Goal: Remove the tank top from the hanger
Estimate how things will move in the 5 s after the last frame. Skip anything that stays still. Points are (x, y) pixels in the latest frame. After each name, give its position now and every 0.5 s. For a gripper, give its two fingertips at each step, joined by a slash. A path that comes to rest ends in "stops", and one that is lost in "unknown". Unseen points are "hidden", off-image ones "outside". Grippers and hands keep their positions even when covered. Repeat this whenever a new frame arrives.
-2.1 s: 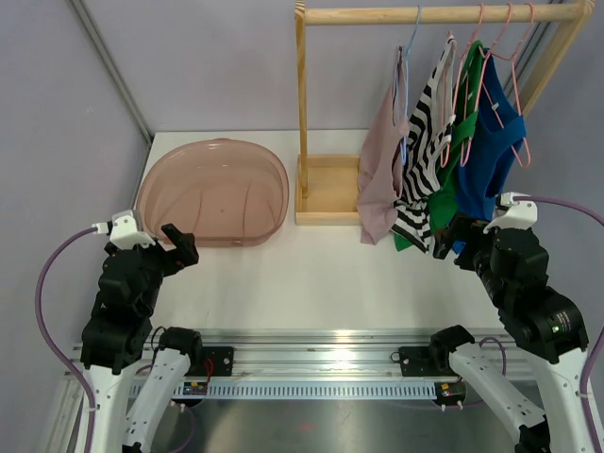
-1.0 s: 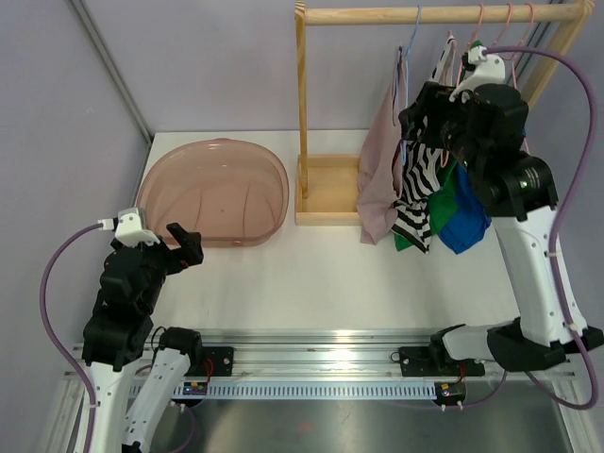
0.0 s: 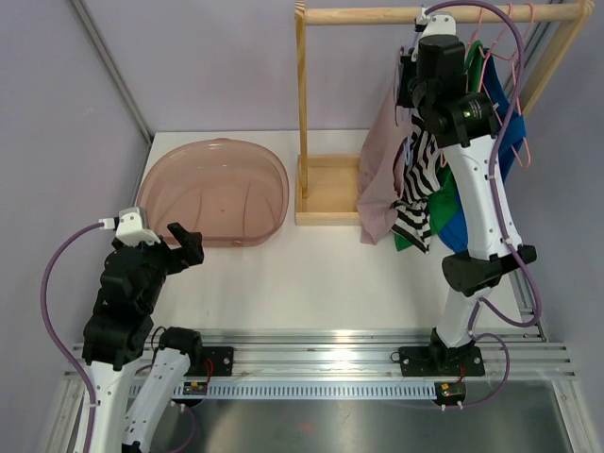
mauve tank top: (383, 160) (389, 151) (397, 148) (396, 158) (389, 208) (373, 232) (365, 247) (366, 259) (351, 263) (341, 286) (352, 289)
light blue hanger: (409, 90) (416, 82) (425, 87) (419, 105) (401, 182) (378, 203) (370, 217) (380, 233) (374, 245) (367, 239) (399, 157)
black and white striped tank top: (424, 153) (424, 153) (424, 153) (424, 153) (419, 155) (415, 157) stops
robot's left gripper: (164, 241)/(199, 233) (165, 241)/(201, 233) (165, 241)/(201, 233) (166, 241)/(201, 233) (196, 220)/(228, 222) (230, 183)/(260, 194) (274, 195)/(309, 209) (290, 189)/(303, 193) (243, 194)/(243, 194) (281, 247)/(281, 248) (294, 275)/(294, 275)
robot's right gripper: (408, 86)/(408, 86) (416, 65)/(416, 65) (426, 67)/(426, 67) (421, 96)/(421, 96) (407, 181)/(407, 181) (373, 208)/(373, 208) (370, 214)/(370, 214) (380, 231)/(380, 231) (385, 267)/(385, 267) (381, 245)/(381, 245) (403, 186)/(403, 186)

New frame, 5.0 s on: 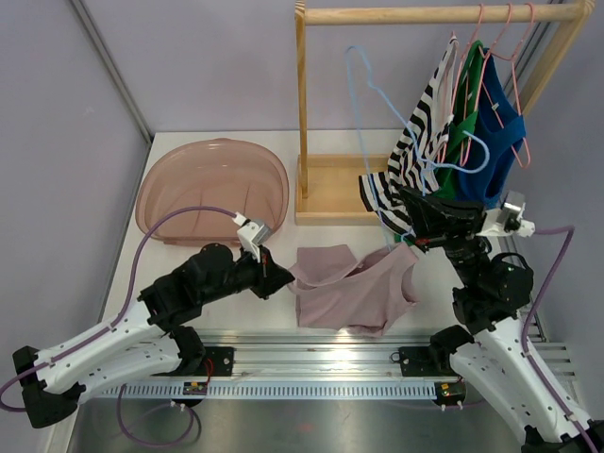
mauve tank top: (353, 290) (331, 299) (326, 300) (322, 301) (322, 301) (322, 301) (323, 302) (321, 293) (282, 206) (246, 196) (232, 202)
light blue hanger: (401, 151) (412, 158) (401, 119) (390, 82) (388, 84) (384, 81) (391, 81) (387, 82) (388, 83) (384, 83) (381, 82)
robot's left gripper: (294, 275)/(294, 275) (279, 267)/(281, 268) (255, 262)/(282, 271) (238, 267)/(268, 275) (248, 268)/(279, 277) (297, 271)/(327, 287) (317, 290)/(344, 306) (327, 294)/(328, 294) (281, 185)/(282, 186) (202, 152)/(215, 150) (185, 169)/(222, 162)
robot's right gripper: (403, 186)/(403, 186) (412, 182)/(412, 182) (409, 119)/(409, 119) (386, 77)/(386, 77) (371, 84)/(404, 85) (419, 153)/(459, 150) (413, 241)/(443, 223) (415, 261)/(441, 236) (417, 256)/(445, 234) (430, 218)/(465, 213) (424, 156)/(466, 161)

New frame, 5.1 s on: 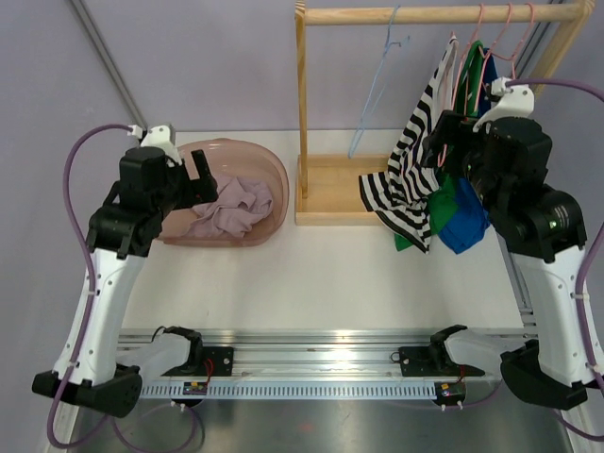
black and white striped tank top: (412, 160) (412, 160) (411, 160) (409, 156) (407, 149) (403, 198) (379, 236) (363, 242) (357, 246) (340, 268) (323, 291)
pink hanger: (455, 87) (455, 87) (452, 85) (447, 81) (447, 87) (430, 176) (380, 250) (355, 266) (357, 271) (360, 261) (364, 239)
robot's left gripper: (177, 189)/(215, 182) (190, 240)/(224, 236) (198, 240)/(231, 237) (202, 241)/(235, 240) (202, 241)/(235, 240) (203, 237)/(235, 238) (248, 237)/(277, 247) (269, 243)/(299, 254) (286, 239)/(288, 240) (239, 230)/(239, 230) (261, 246)/(261, 246)
robot's right gripper: (428, 141)/(471, 146) (443, 102)/(478, 107) (439, 97)/(449, 98) (442, 88)/(442, 88) (442, 81)/(443, 81) (432, 184)/(432, 184) (374, 258)/(375, 258) (351, 278)/(351, 278) (357, 284)/(357, 284) (364, 291)/(364, 290) (365, 281)/(365, 281)

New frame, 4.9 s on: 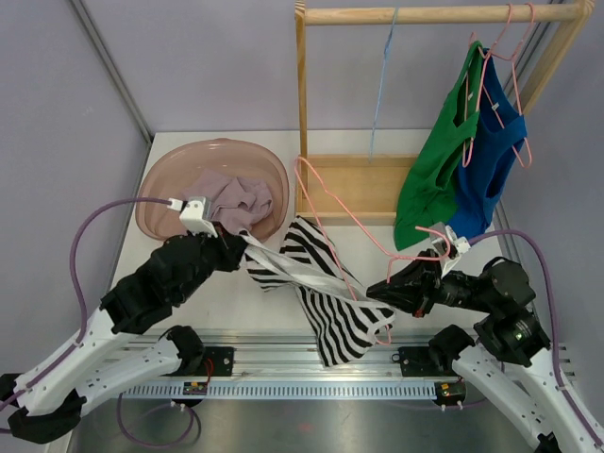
black and white striped tank top: (322, 290) (326, 294) (323, 296) (322, 296) (322, 296) (322, 296) (322, 296) (323, 296) (329, 298) (324, 285) (288, 235)
pink hanger: (362, 249) (391, 199) (420, 179) (408, 147) (410, 115) (411, 83) stops
robot's left gripper: (248, 238)/(248, 238) (304, 285)/(304, 285) (249, 265)/(281, 276) (234, 262)/(268, 276) (228, 265)/(260, 279) (231, 265)/(264, 280) (235, 266)/(267, 280) (279, 279)/(310, 295) (305, 305)/(333, 323) (319, 312)/(319, 312) (270, 220)/(271, 220)
robot's right gripper: (367, 289)/(367, 288) (364, 229)/(365, 228) (411, 218)/(411, 218) (396, 162)/(397, 162) (403, 92)/(404, 92) (399, 96)/(399, 96) (400, 98)/(436, 102) (404, 215)/(433, 203) (399, 272)/(422, 254) (399, 279)/(421, 260) (400, 282)/(424, 262)

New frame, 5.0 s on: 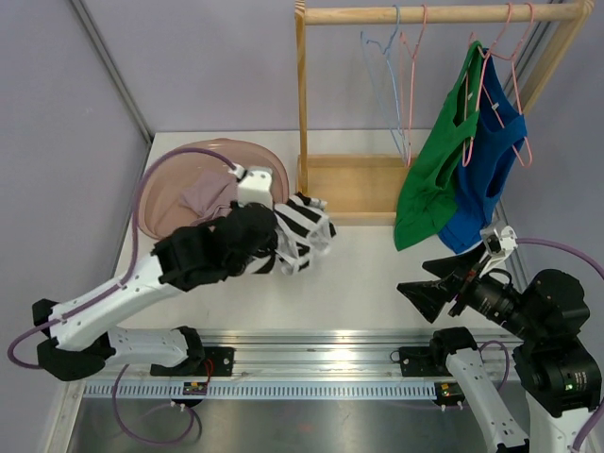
black and white striped tank top: (288, 235) (226, 200) (226, 221) stops
green tank top: (438, 159) (438, 159) (438, 159) (438, 159) (438, 159) (437, 159) (436, 162) (433, 186) (431, 210) (408, 243) (390, 254)
pink hanger: (480, 87) (480, 87) (480, 87) (480, 87) (480, 87) (479, 87) (474, 93) (464, 140) (453, 188) (410, 257) (383, 278)
robot's left gripper: (270, 219)/(271, 220) (196, 176)/(220, 172) (190, 186)/(227, 179) (187, 232)/(223, 228) (182, 245)/(217, 242) (189, 246)/(224, 244) (191, 246)/(226, 245) (192, 246)/(226, 245) (204, 244)/(236, 247) (248, 245)/(276, 256) (285, 251)/(317, 271)
robot's right gripper: (400, 282)/(424, 262) (407, 267)/(434, 251) (415, 235)/(447, 231) (445, 182)/(485, 191) (456, 115)/(493, 124) (470, 91)/(488, 95) (473, 91)/(473, 91) (487, 80)/(487, 80) (460, 190)/(460, 190) (411, 263)/(411, 263) (392, 285)/(392, 285)

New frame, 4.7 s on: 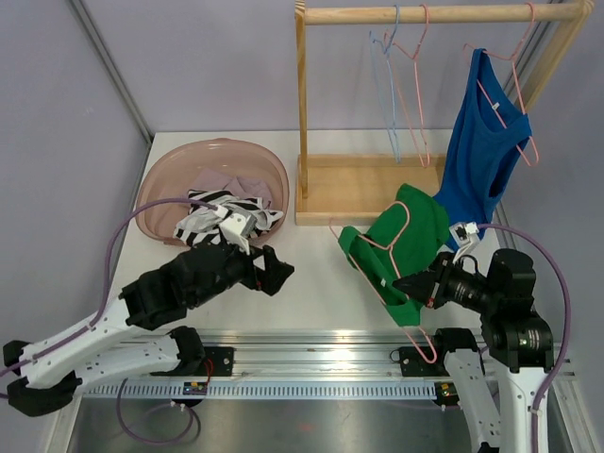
green tank top: (397, 250) (383, 258) (374, 264) (365, 271) (339, 281) (324, 289) (330, 292) (318, 293) (306, 295) stops
pink hanger: (386, 277) (380, 278) (373, 278) (365, 277) (346, 271) (340, 231) (360, 166) (381, 162) (390, 159) (381, 109) (377, 79)
robot's left gripper: (264, 251)/(293, 266) (297, 240)/(330, 261) (304, 236)/(326, 251) (293, 232)/(293, 232) (223, 226)/(224, 226) (268, 256)/(268, 256) (275, 275)/(275, 275) (257, 274)/(258, 274) (241, 263)/(249, 265) (229, 262)/(259, 273) (225, 262)/(256, 273)
robot's right gripper: (395, 282)/(395, 282) (389, 283)/(389, 283) (385, 281)/(385, 281) (379, 281)/(379, 281) (368, 288)/(368, 288) (349, 260)/(349, 260) (375, 195)/(375, 195) (441, 166)/(441, 166) (386, 167)/(386, 167) (377, 115)/(377, 115) (374, 78)/(374, 78)

